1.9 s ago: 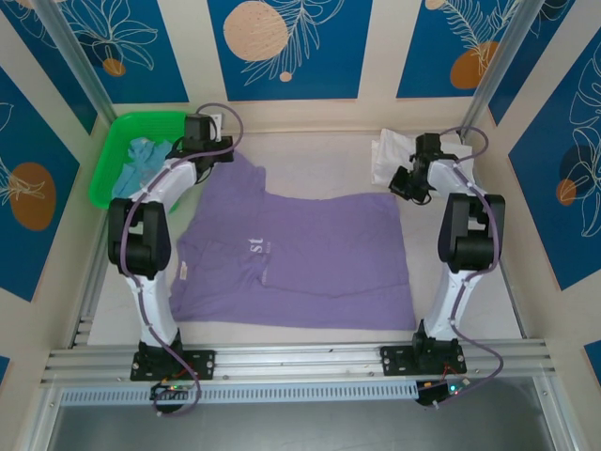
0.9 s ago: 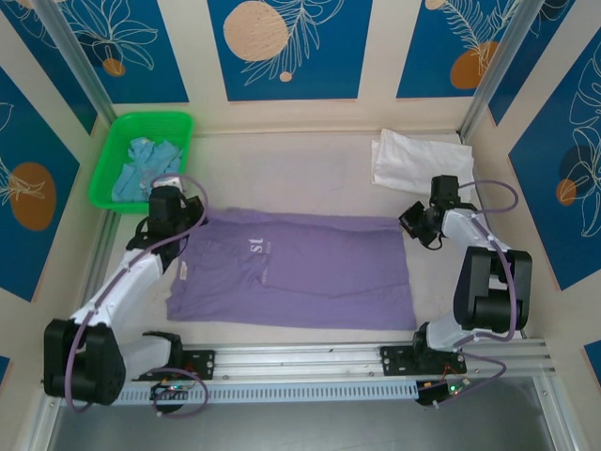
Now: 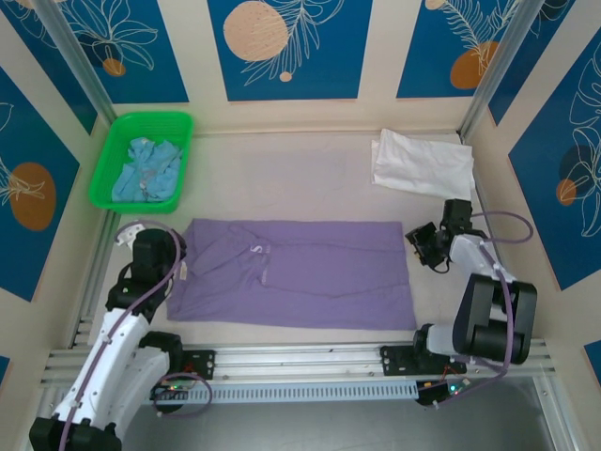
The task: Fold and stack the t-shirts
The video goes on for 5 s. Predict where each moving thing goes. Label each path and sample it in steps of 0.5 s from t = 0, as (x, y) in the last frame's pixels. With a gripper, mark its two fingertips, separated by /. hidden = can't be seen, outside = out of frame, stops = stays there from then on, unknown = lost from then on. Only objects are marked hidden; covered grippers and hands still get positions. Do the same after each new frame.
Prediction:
purple t-shirt: (293, 273) (293, 273) (298, 272) (303, 270) (308, 268) stops
robot's left gripper: (157, 248)/(171, 236) (207, 218)/(210, 217) (214, 213)/(215, 213) (214, 208)/(219, 206) (229, 200)/(229, 200) (225, 214)/(225, 214) stops
robot's right gripper: (409, 240)/(416, 251) (365, 218)/(374, 224) (377, 222)/(382, 226) (378, 213)/(388, 222) (271, 203)/(285, 204) (243, 212)/(255, 210) (243, 219)/(254, 216) (244, 220)/(247, 219) (242, 221)/(250, 219) (247, 221)/(248, 221) (255, 233)/(255, 233)

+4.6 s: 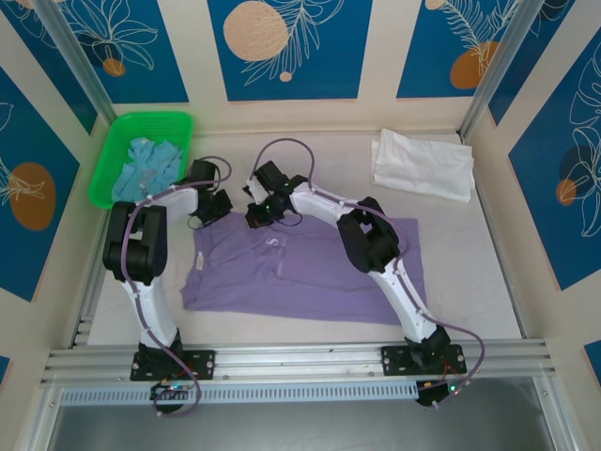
purple t-shirt: (308, 268) (308, 268) (308, 268) (308, 268) (308, 268) (308, 268) (309, 260) (310, 248) (311, 241) stops
robot's left gripper: (224, 213)/(224, 213) (224, 213)/(224, 213) (224, 213)/(224, 213) (224, 213)/(224, 213) (220, 212)/(225, 210) (240, 221)/(245, 220) (247, 211)/(252, 209) (273, 175)/(281, 172) (244, 182)/(262, 178) (233, 206)/(247, 202) (265, 176)/(279, 174)
robot's right gripper: (249, 225)/(250, 224) (255, 235)/(255, 235) (269, 256)/(270, 256) (275, 261)/(275, 261) (285, 258)/(296, 255) (371, 229)/(378, 234) (377, 238)/(384, 245) (367, 259)/(376, 269) (344, 257)/(360, 262) (330, 300)/(344, 301) (273, 300)/(287, 304)

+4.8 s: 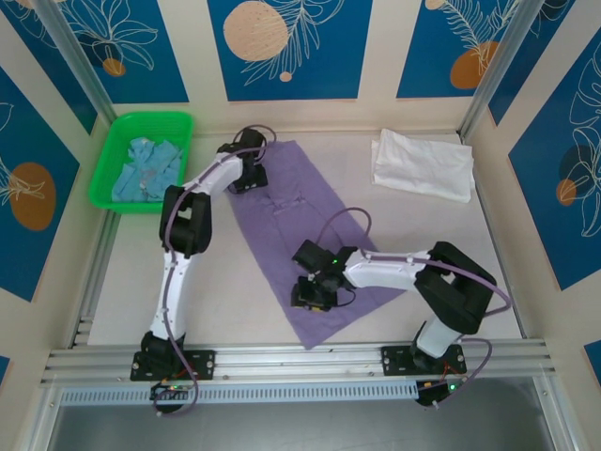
robot's left gripper: (248, 189)/(262, 185) (277, 171)/(291, 168) (264, 165)/(285, 161) (228, 195)/(251, 189) (223, 289)/(242, 287) (225, 327)/(242, 322) (226, 327)/(241, 323) (238, 325)/(251, 321) (237, 328)/(248, 325) (241, 328)/(246, 326) (241, 322)/(241, 322)
robot's right gripper: (298, 305)/(312, 308) (253, 292)/(268, 297) (250, 291)/(268, 294) (312, 258)/(328, 265) (363, 302)/(373, 308) (355, 320)/(367, 325) (353, 320)/(364, 324) (354, 319)/(361, 322) (355, 319)/(361, 321) (354, 318)/(360, 320) (355, 320)/(356, 320)

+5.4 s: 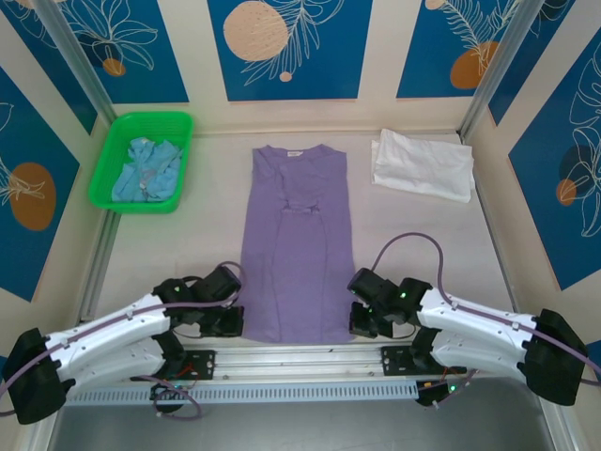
purple t-shirt: (298, 247) (300, 217) (298, 209) (298, 204) (299, 203) (298, 206) (298, 209) (291, 243) (295, 259) stops
robot's left gripper: (239, 332)/(239, 332) (250, 259)/(250, 259) (252, 216)/(252, 216) (250, 210)/(250, 210) (243, 191)/(254, 187) (257, 213)/(268, 211) (260, 246)/(270, 244) (247, 284)/(258, 282) (214, 303)/(229, 299) (267, 270)/(273, 269) (291, 253)/(297, 253)
robot's right gripper: (354, 330)/(355, 330) (353, 262)/(354, 263) (350, 214)/(350, 214) (347, 208)/(347, 209) (349, 197)/(357, 206) (325, 223)/(333, 229) (321, 251)/(328, 255) (313, 295)/(323, 298) (336, 306)/(351, 311) (343, 279)/(349, 281) (341, 253)/(344, 255)

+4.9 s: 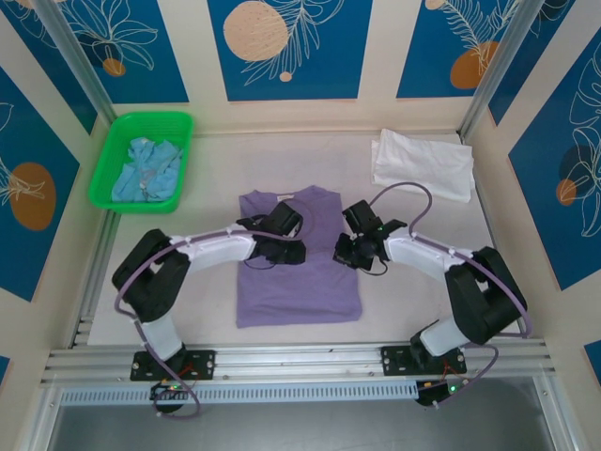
purple t-shirt: (295, 259) (292, 254) (280, 254) (280, 254) (280, 254) (278, 264) (279, 265) (279, 265) (279, 265) (284, 267) (285, 243)
robot's left gripper: (295, 257)/(301, 257) (278, 246)/(285, 246) (247, 241)/(272, 238) (243, 294)/(265, 294) (227, 316)/(250, 313) (212, 318)/(237, 314) (205, 331)/(221, 325) (211, 326)/(221, 322) (221, 321)/(221, 321) (228, 318)/(228, 318) (233, 267)/(233, 267)
robot's right gripper: (338, 258)/(341, 260) (347, 250)/(350, 252) (337, 248)/(341, 251) (323, 284)/(330, 286) (332, 298)/(341, 301) (328, 318)/(341, 322) (343, 323)/(358, 328) (333, 323)/(347, 326) (335, 322)/(336, 322) (343, 324)/(344, 324) (345, 272)/(345, 272)

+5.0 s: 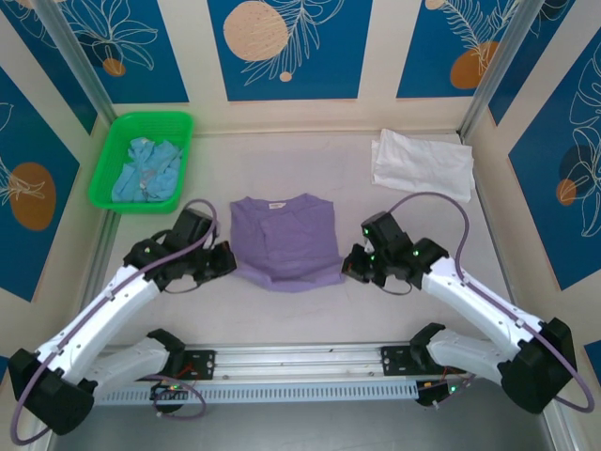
purple t-shirt: (285, 243) (283, 234) (282, 222) (282, 217) (283, 220) (277, 247) (271, 267) (272, 265) stops
robot's left gripper: (233, 266)/(233, 266) (228, 220)/(228, 220) (221, 189)/(229, 183) (223, 191)/(237, 181) (257, 236)/(264, 234) (244, 275)/(252, 273) (237, 255)/(242, 254) (224, 238)/(227, 237) (224, 234)/(233, 229) (241, 226)/(256, 222) (264, 285)/(278, 285)
robot's right gripper: (345, 271)/(345, 271) (338, 218)/(338, 218) (327, 182)/(330, 186) (322, 182)/(331, 193) (305, 227)/(311, 232) (297, 277)/(306, 280) (312, 256)/(317, 258) (312, 238)/(316, 239) (317, 231)/(323, 235) (311, 237)/(321, 242) (311, 274)/(332, 279)

